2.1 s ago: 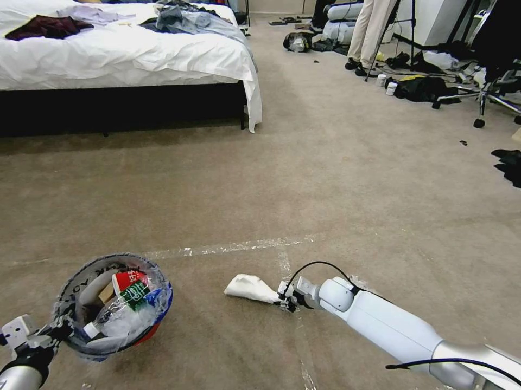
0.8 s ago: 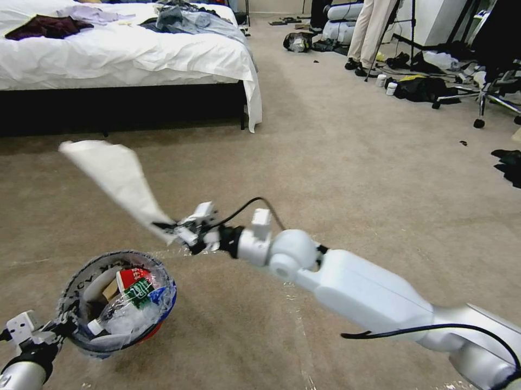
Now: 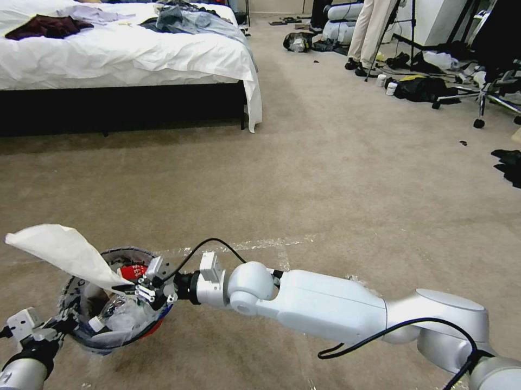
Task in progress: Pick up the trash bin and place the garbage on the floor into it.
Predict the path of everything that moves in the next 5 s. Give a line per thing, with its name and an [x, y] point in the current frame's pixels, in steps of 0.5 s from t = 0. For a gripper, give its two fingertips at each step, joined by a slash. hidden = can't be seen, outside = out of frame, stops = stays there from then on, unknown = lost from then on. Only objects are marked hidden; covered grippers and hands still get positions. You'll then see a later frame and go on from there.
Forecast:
red trash bin with liner: [116, 301] [116, 302] [117, 301] [117, 301] [116, 301] [118, 303] [118, 304] [119, 306] [123, 307] [126, 308] [127, 309]
white paper towel: [68, 256] [81, 265] [81, 271] [81, 278] [83, 280] [85, 283] [92, 285] [99, 287] [102, 287] [105, 288] [106, 288]
robot's left gripper: [77, 299]/[77, 299] [77, 301]/[77, 300] [77, 300]/[77, 300] [77, 300]/[78, 299] [77, 299]/[78, 299] [77, 302]/[78, 301] [77, 303]/[78, 303] [78, 305]/[78, 304] [83, 306]/[84, 306] [85, 309]/[86, 309] [88, 307]/[89, 307]
robot's right gripper: [117, 285]/[117, 285] [126, 292]/[126, 292] [125, 295]/[125, 295] [128, 284]/[118, 301] [138, 271]/[117, 309] [143, 255]/[120, 294] [168, 225]/[143, 257] [195, 200]/[170, 225] [216, 188]/[190, 210] [277, 176]/[250, 191] [347, 183]/[314, 188]

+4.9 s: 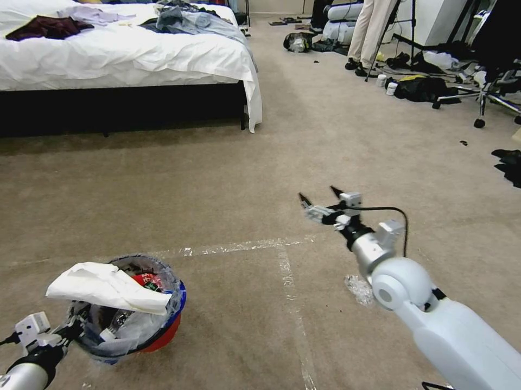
crumpled clear plastic wrap: [361, 288] [361, 288] [340, 280] [312, 272] [304, 270] [300, 269] [291, 268] [287, 277] [287, 283] stops
robot's right gripper: [332, 187]/[300, 194] [359, 181]/[325, 186] [366, 181]/[331, 185] [372, 181]/[336, 187] [372, 187]/[337, 193] [373, 187]/[338, 193] [373, 188]/[339, 193] [372, 188]/[338, 194] [372, 189]/[337, 195] [369, 193]/[336, 199] [340, 256]/[312, 264]

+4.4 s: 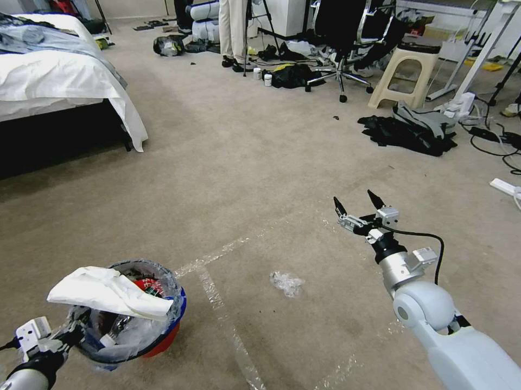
crumpled clear plastic wrap: [287, 284] [288, 285] [288, 287] [288, 288] [287, 291] [282, 294] [278, 297] [274, 276] [269, 254] [256, 240] [210, 256]
robot's right gripper: [370, 192]/[336, 198] [345, 246]/[315, 252] [319, 276]/[294, 288] [316, 275]/[294, 288] [304, 271]/[283, 284] [293, 271]/[274, 285] [289, 282]/[271, 295] [283, 289]/[275, 295] [283, 283]/[283, 283] [245, 211]/[245, 211] [125, 232]/[125, 232]

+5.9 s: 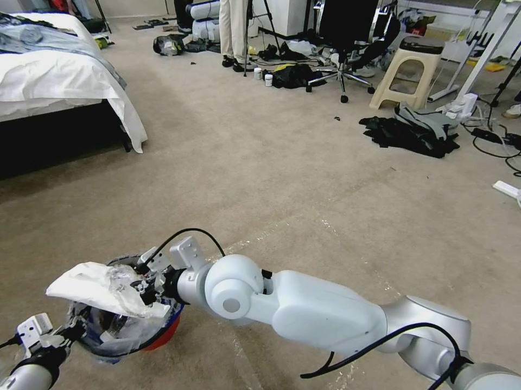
red trash bin with liner: [125, 308] [126, 308] [127, 309] [128, 309] [128, 310] [129, 310] [129, 314] [127, 322] [125, 326] stops
white paper towel: [105, 290] [104, 293] [104, 297] [103, 299] [104, 300] [104, 300] [104, 303] [103, 311] stops
crumpled clear plastic wrap: [126, 284] [132, 285] [138, 286] [141, 285] [141, 283] [141, 280] [142, 281] [144, 290] [144, 294] stops
robot's left gripper: [88, 307]/[89, 307] [90, 308]/[90, 307] [91, 308]/[91, 308] [92, 309]/[92, 308] [92, 309]/[92, 308] [92, 310]/[93, 309] [91, 310]/[91, 309] [89, 321]/[89, 321] [90, 328]/[91, 328] [82, 331]/[94, 323] [58, 337]/[92, 316]
robot's right gripper: [134, 282]/[134, 282] [140, 285]/[140, 285] [148, 282]/[148, 282] [156, 276]/[145, 284] [166, 266]/[136, 289] [169, 258]/[134, 285] [169, 229]/[132, 253] [217, 158]/[180, 170] [266, 136]/[232, 144] [276, 137]/[242, 143] [278, 136]/[244, 141]

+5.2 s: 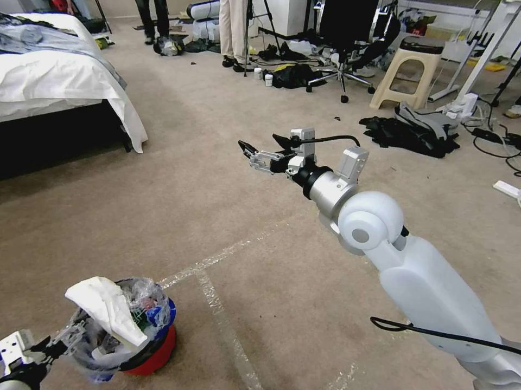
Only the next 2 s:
robot's left gripper: [50, 340]/[87, 317] [25, 306]/[70, 284] [38, 254]/[88, 244] [71, 239]/[118, 237] [66, 240]/[113, 239]
robot's right gripper: [276, 135]/[242, 141] [291, 129]/[257, 130] [416, 117]/[371, 118] [501, 152]/[443, 147] [481, 178]/[427, 171]

